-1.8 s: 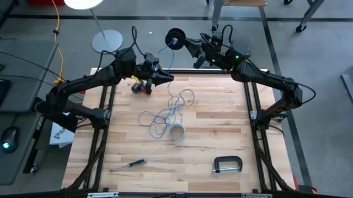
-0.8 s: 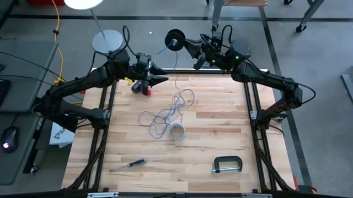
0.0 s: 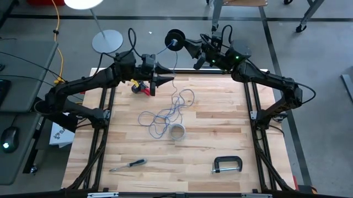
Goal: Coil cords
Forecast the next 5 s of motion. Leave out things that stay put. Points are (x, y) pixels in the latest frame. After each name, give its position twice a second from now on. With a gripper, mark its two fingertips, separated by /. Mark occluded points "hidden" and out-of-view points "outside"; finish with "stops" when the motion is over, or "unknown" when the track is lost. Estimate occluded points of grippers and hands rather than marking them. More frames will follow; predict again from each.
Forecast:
black spool: (175, 40) (175, 40) (175, 40) (175, 40) (175, 40) (175, 40) (174, 41) (174, 42) (171, 48) (164, 63) (167, 59)
robot's left gripper: (173, 73)/(173, 78) (174, 71)/(174, 75) (175, 74)/(175, 79) (175, 74)/(176, 77) (170, 74)/(171, 80) (175, 77)/(177, 83) (175, 75)/(176, 81) (175, 77)/(176, 78) (169, 80)/(169, 80) (168, 70)/(168, 70) (151, 63)/(151, 63)
robot's right gripper: (181, 39)/(181, 39) (181, 39)/(181, 39) (181, 39)/(181, 39) (181, 39)/(181, 39) (180, 40)/(181, 40) (181, 39)/(181, 39) (180, 40)/(180, 40) (180, 40)/(180, 40) (176, 48)/(176, 48) (169, 63)/(169, 63) (174, 59)/(174, 59)

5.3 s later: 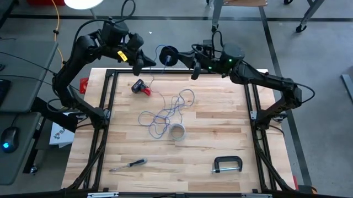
black spool: (169, 56) (173, 45) (177, 37) (177, 38) (177, 39) (176, 38) (176, 39) (176, 39) (178, 33) (176, 32) (175, 35)
robot's left gripper: (155, 65)/(155, 65) (159, 74)/(159, 74) (165, 81)/(165, 82) (166, 79)/(167, 84) (169, 69)/(171, 75) (173, 77)/(174, 83) (172, 75)/(174, 81) (173, 77)/(174, 81) (174, 88)/(174, 88) (175, 89)/(175, 89) (183, 98)/(183, 98)
robot's right gripper: (175, 53)/(175, 53) (180, 39)/(180, 39) (183, 34)/(183, 34) (183, 34)/(183, 34) (182, 35)/(182, 35) (183, 34)/(183, 34) (183, 35)/(183, 35) (182, 35)/(182, 35) (185, 30)/(185, 30) (180, 30)/(180, 30) (183, 27)/(183, 27)

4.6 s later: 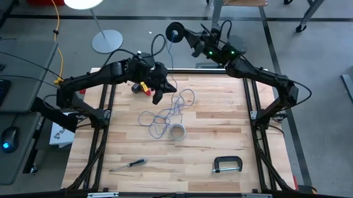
black spool: (175, 32) (175, 36) (174, 40) (179, 38) (181, 38) (181, 40) (180, 42) stops
robot's left gripper: (175, 91)/(175, 91) (184, 101)/(184, 101) (178, 100)/(178, 100) (168, 98)/(168, 98) (161, 89)/(162, 94) (172, 73)/(173, 81) (172, 69)/(176, 76) (177, 72)/(180, 77) (177, 73)/(179, 75) (179, 88)/(179, 88) (171, 83)/(172, 86)
robot's right gripper: (181, 29)/(181, 29) (182, 28)/(182, 28) (180, 34)/(180, 34) (186, 31)/(186, 31) (186, 32)/(186, 32) (185, 34)/(185, 34) (184, 35)/(184, 35) (184, 35)/(184, 35) (184, 35)/(184, 35) (179, 40)/(179, 40) (182, 36)/(182, 36)

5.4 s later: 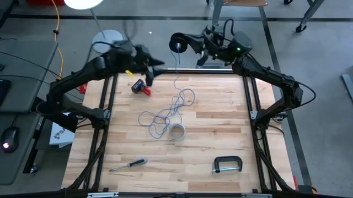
black spool: (179, 43) (178, 43) (177, 44) (176, 46) (175, 46) (175, 46) (176, 44) (174, 43) (172, 43) (170, 48) (168, 53)
robot's left gripper: (164, 63)/(166, 69) (163, 53)/(164, 60) (157, 59)/(161, 68) (165, 60)/(169, 66) (169, 62)/(173, 67) (171, 69)/(173, 71) (171, 73)/(171, 73) (168, 79)/(168, 79) (175, 84)/(175, 84) (176, 74)/(176, 74) (181, 73)/(181, 73)
robot's right gripper: (183, 36)/(183, 36) (187, 30)/(187, 30) (181, 43)/(181, 43) (180, 39)/(180, 39) (180, 40)/(180, 40) (180, 40)/(180, 40) (180, 38)/(180, 38) (181, 35)/(181, 35) (177, 38)/(177, 38) (172, 47)/(172, 47) (171, 47)/(171, 47)

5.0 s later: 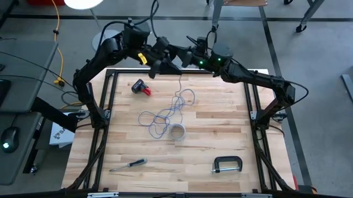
black spool: (168, 53) (167, 56) (166, 62) (167, 60) (169, 55) (171, 49) (173, 46) (174, 44) stops
robot's left gripper: (181, 73)/(181, 73) (184, 57)/(184, 57) (180, 40)/(180, 40) (160, 37)/(160, 37) (147, 52)/(147, 52) (148, 53)/(148, 53) (157, 64)/(157, 66) (154, 62)/(155, 68) (158, 68)/(160, 73) (161, 72)/(162, 77) (162, 72)/(163, 76)
robot's right gripper: (171, 47)/(171, 47) (170, 50)/(170, 50) (167, 55)/(167, 55) (168, 52)/(168, 52) (171, 45)/(171, 45) (173, 40)/(173, 40) (175, 37)/(175, 37) (176, 35)/(176, 35) stops

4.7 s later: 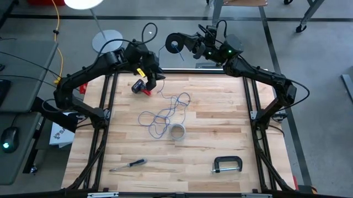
robot's left gripper: (163, 72)/(164, 77) (162, 72)/(163, 75) (162, 76)/(162, 76) (169, 90)/(169, 90) (182, 95)/(182, 95) (179, 96)/(179, 96) (164, 81)/(165, 82) (155, 89)/(156, 92) (158, 68)/(160, 73) (161, 69)/(163, 75) (167, 68)/(168, 74)
robot's right gripper: (177, 34)/(177, 34) (177, 34)/(177, 34) (177, 33)/(177, 33) (179, 30)/(179, 30) (176, 38)/(176, 38) (174, 41)/(174, 41) (180, 35)/(180, 35) (182, 32)/(182, 32) (180, 36)/(180, 36) stops

